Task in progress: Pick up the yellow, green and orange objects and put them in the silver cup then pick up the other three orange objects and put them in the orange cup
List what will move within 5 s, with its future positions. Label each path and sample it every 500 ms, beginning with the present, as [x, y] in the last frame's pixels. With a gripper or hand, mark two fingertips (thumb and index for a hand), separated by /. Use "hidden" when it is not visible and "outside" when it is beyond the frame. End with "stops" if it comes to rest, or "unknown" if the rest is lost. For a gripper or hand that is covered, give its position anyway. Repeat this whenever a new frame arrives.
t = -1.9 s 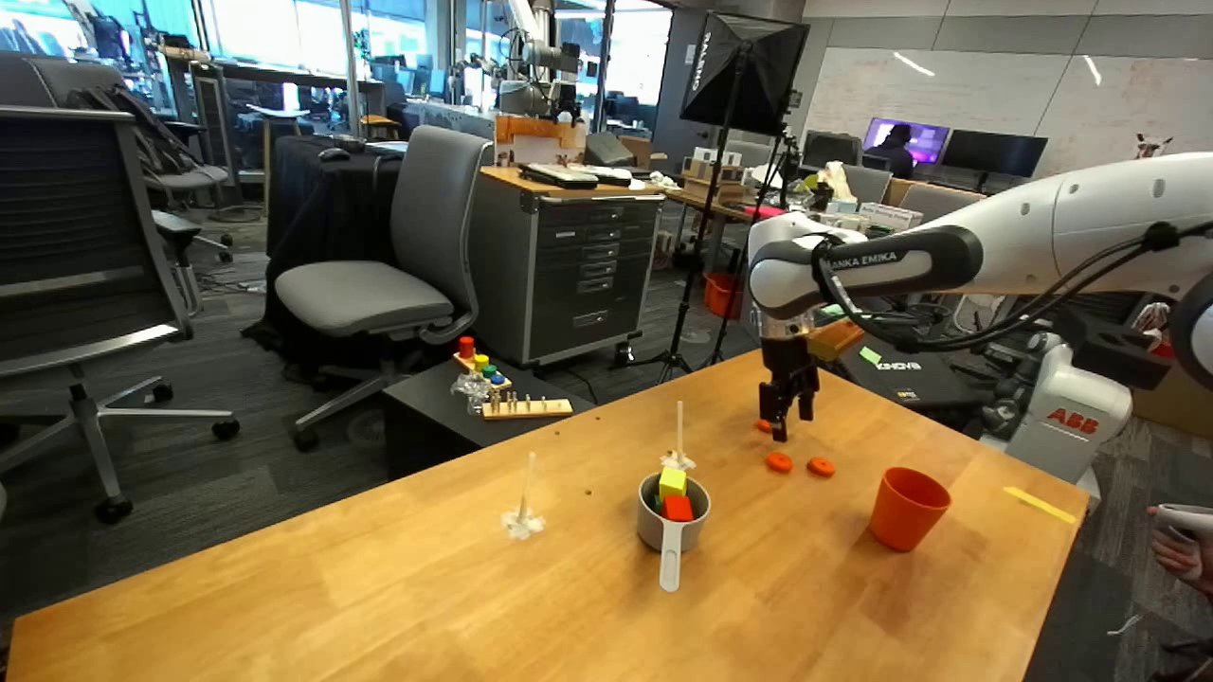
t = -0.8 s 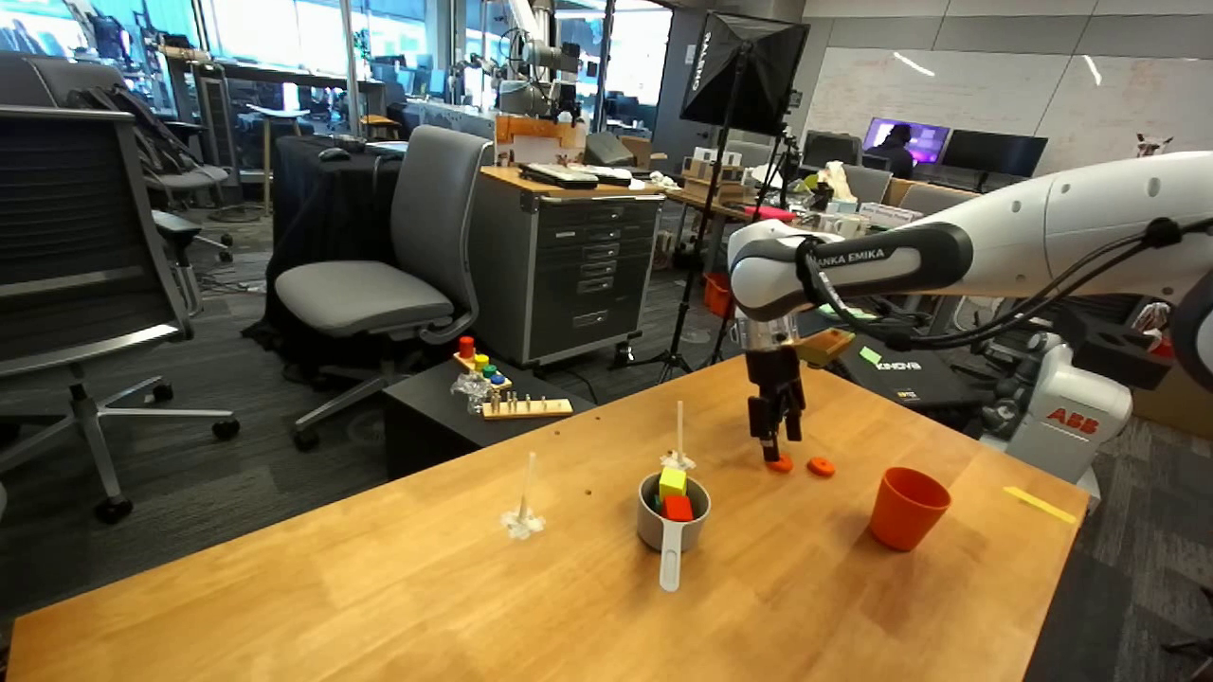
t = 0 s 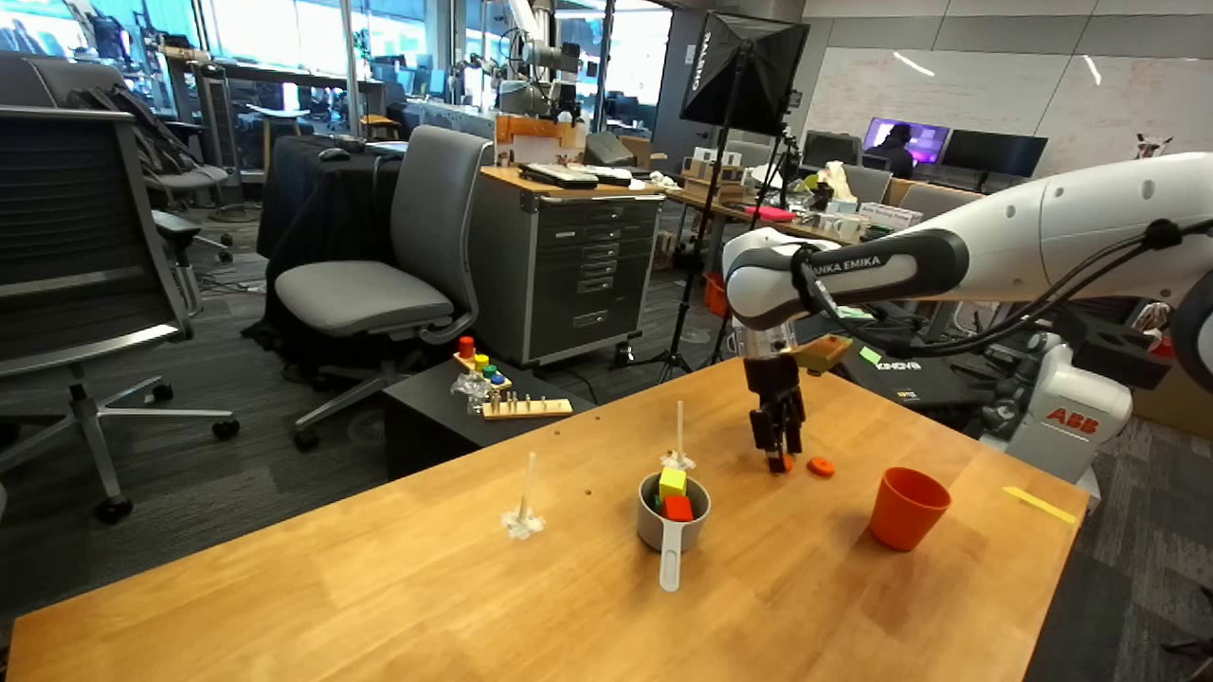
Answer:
small orange ring: [781, 462] [787, 451] [800, 421] [782, 399] [780, 399] [779, 400] [783, 400] [775, 359] [750, 295] [740, 284] [764, 306]
gripper: [798, 454]/[782, 472] [802, 454]/[793, 463] [814, 422]/[804, 430] [793, 397]/[784, 405] [795, 403]/[786, 412] [791, 398]/[784, 407] [799, 405]/[793, 416] [790, 362]/[784, 371] [766, 289]/[758, 296] [747, 279]/[739, 289] [775, 305]/[770, 316]

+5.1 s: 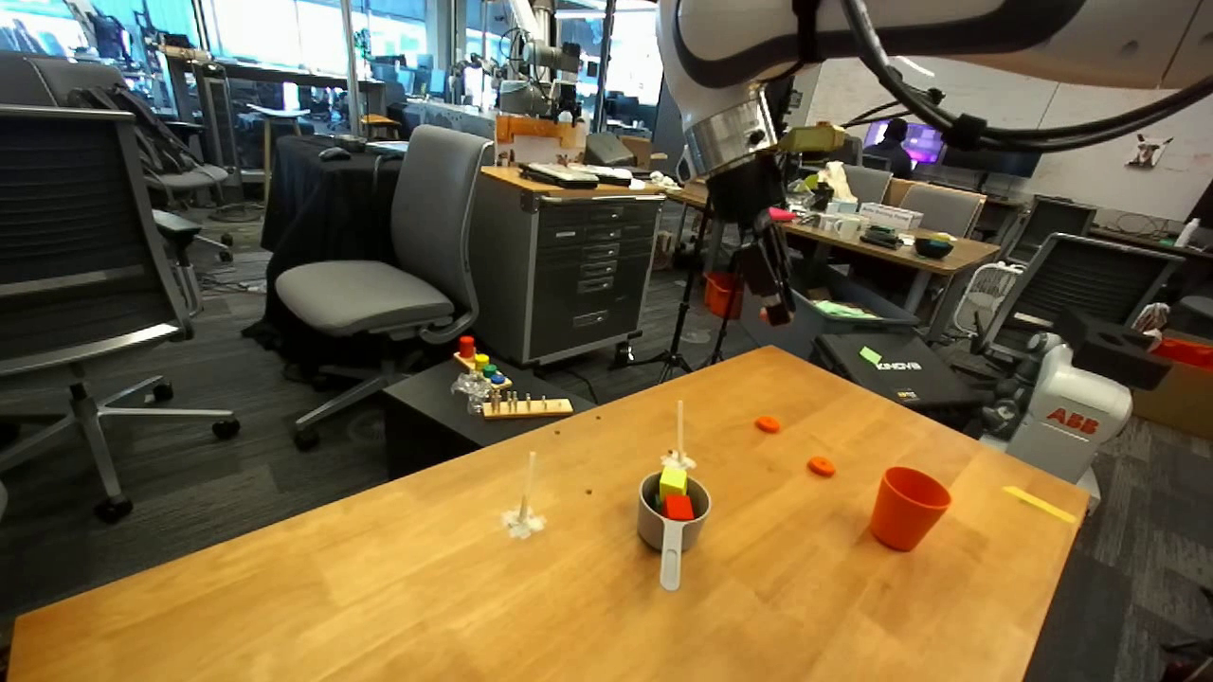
small orange ring: [775, 313] [846, 373] [877, 430] [896, 445] [918, 450] [946, 470] hidden hidden hidden hidden hidden
gripper: [791, 312]/[785, 322] [860, 370]/[853, 379] [890, 428]/[882, 437] [909, 442]/[902, 452] [929, 448]/[921, 458] [960, 468]/[951, 478] [941, 455]/[925, 477] [874, 408]/[858, 436] [842, 378]/[822, 406] [841, 354]/[812, 376] [835, 362]/[807, 384]

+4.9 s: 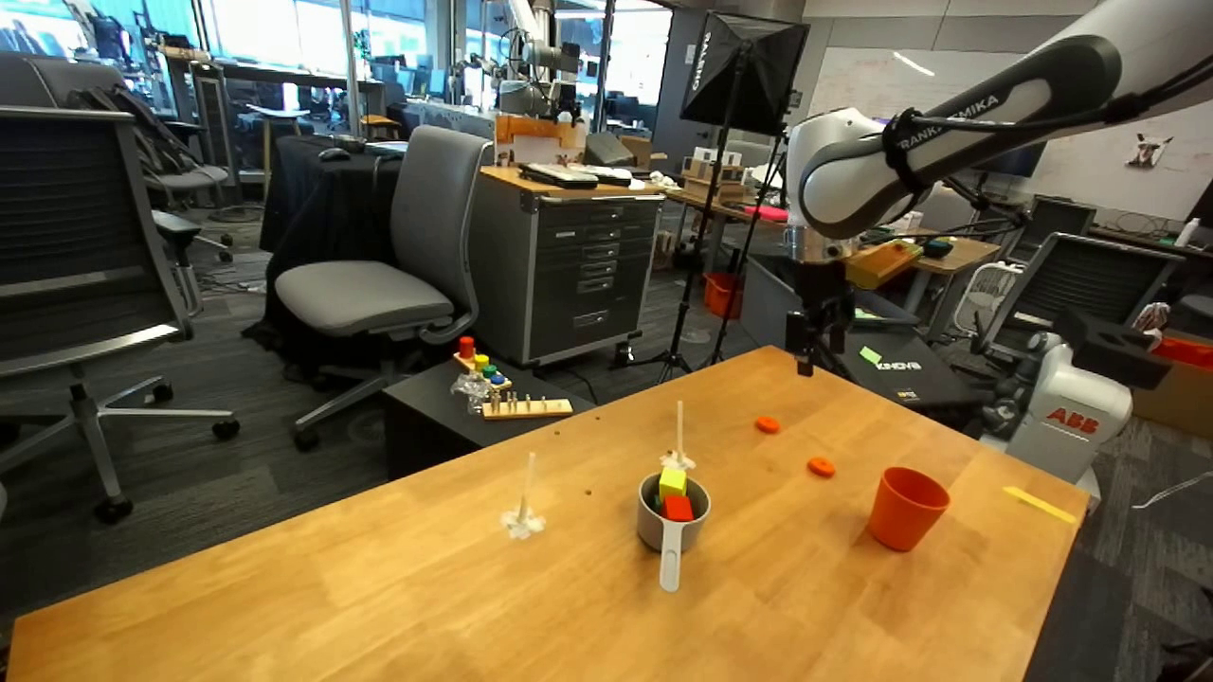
human hand: outside [1161, 422]/[1141, 456] [1131, 443]/[1110, 479] [1114, 459]/[1095, 495] [1094, 483]/[1081, 517] [1088, 504]/[1076, 538] [1084, 512]/[1071, 544] [1070, 517]/[1057, 547] [1056, 523]/[1044, 549] [1051, 522]/[1039, 548] [1075, 515]/[1063, 548]
gripper: [837, 353]/[809, 375] [817, 377]/[789, 400] [804, 387]/[776, 410] [802, 402]/[773, 425] [795, 403]/[767, 425] [797, 414]/[769, 436] [795, 418]/[772, 438] [802, 416]/[774, 438] [784, 394]/[752, 412] [779, 381]/[744, 396] [784, 402]/[749, 418]

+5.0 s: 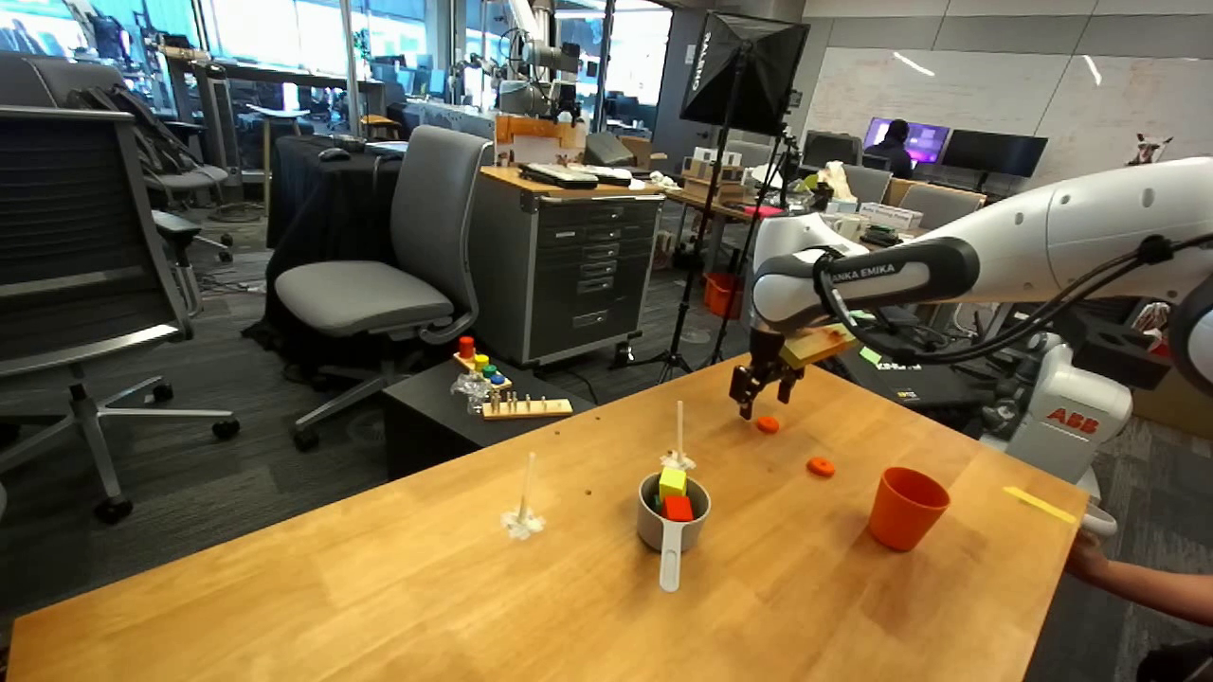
small orange ring: [768, 424] [768, 424] [768, 424] [769, 424] [772, 417] [770, 407] [783, 404] [795, 400] [832, 400] [895, 420] [922, 447]
human hand: [1075, 515]/[1063, 548] [1085, 517]/[1072, 549] [1094, 514]/[1079, 547] [1102, 502]/[1089, 537] [1110, 469]/[1096, 501] [1126, 449]/[1111, 481] outside outside outside outside outside
gripper: [784, 402]/[749, 418] [781, 417]/[746, 432] [783, 420]/[747, 434] [783, 433]/[761, 441] [783, 425]/[771, 429] [772, 414]/[767, 416] [776, 425]/[772, 427] [797, 414]/[794, 416] [840, 406]/[837, 408] [905, 424]/[904, 426] [963, 473]/[962, 476]

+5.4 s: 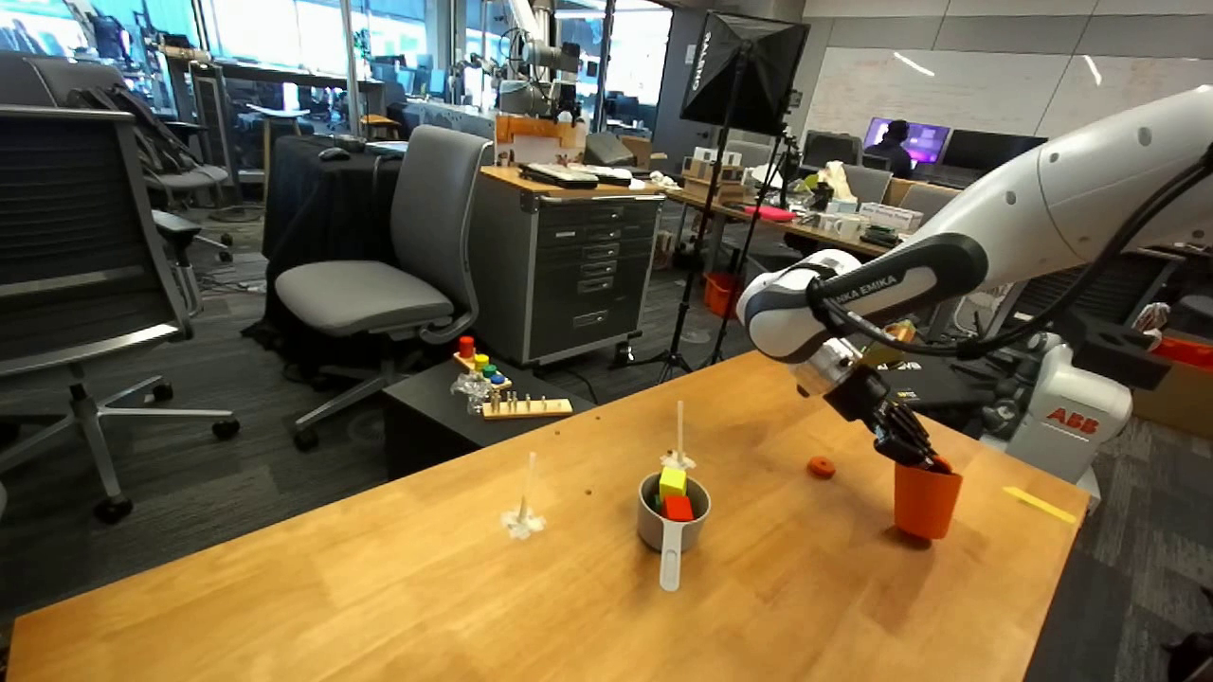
orange plastic cup: [925, 500] [930, 504] [935, 508] [942, 513] [948, 518] stops
gripper: [948, 473]/[947, 477] [923, 472]/[922, 477] [948, 490]/[948, 496] [968, 508]/[968, 515] [998, 500]/[1000, 528] [986, 454]/[987, 504] [892, 376]/[873, 414] [863, 394]/[835, 424] [865, 411]/[834, 435] [857, 435]/[826, 457] [853, 443]/[824, 465]

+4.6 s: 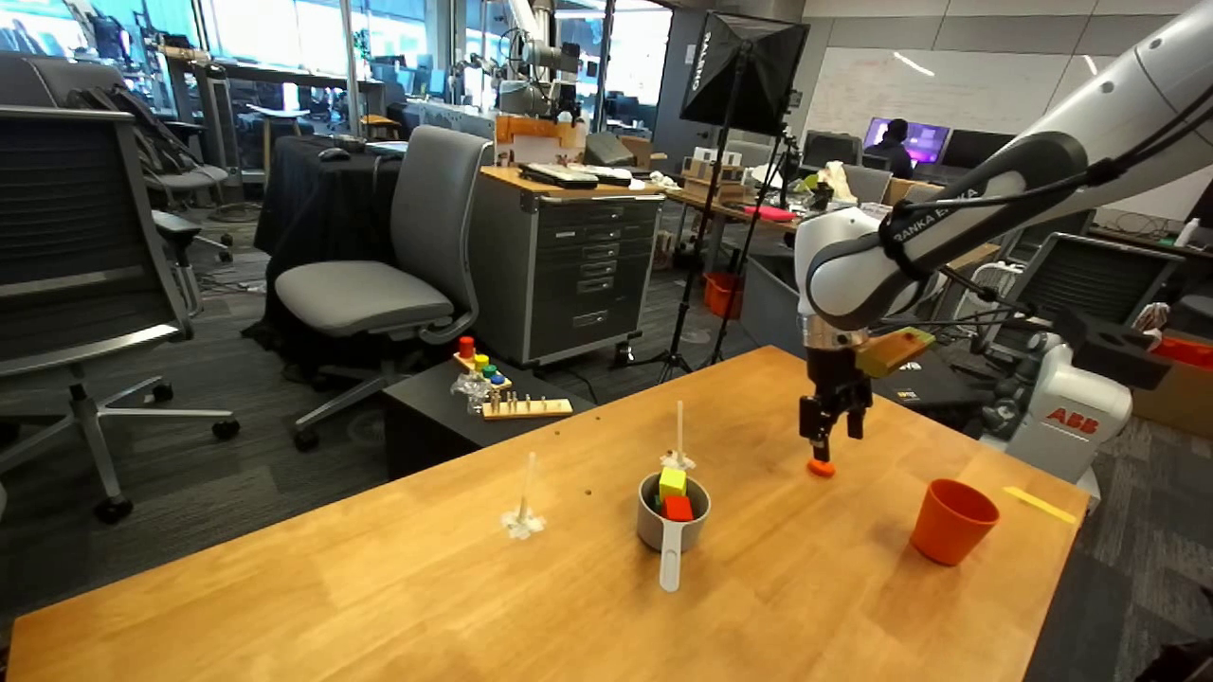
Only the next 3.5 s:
small orange ring: [821, 466] [821, 466] [821, 466] [821, 466] [823, 459] [820, 437] [895, 434] [971, 430]
gripper: [856, 438]/[826, 460] [852, 444]/[823, 466] [846, 455]/[817, 477] [838, 461]/[817, 476] [835, 457]/[822, 467] [824, 433]/[812, 442] [870, 408]/[858, 419] [971, 421]/[963, 434]

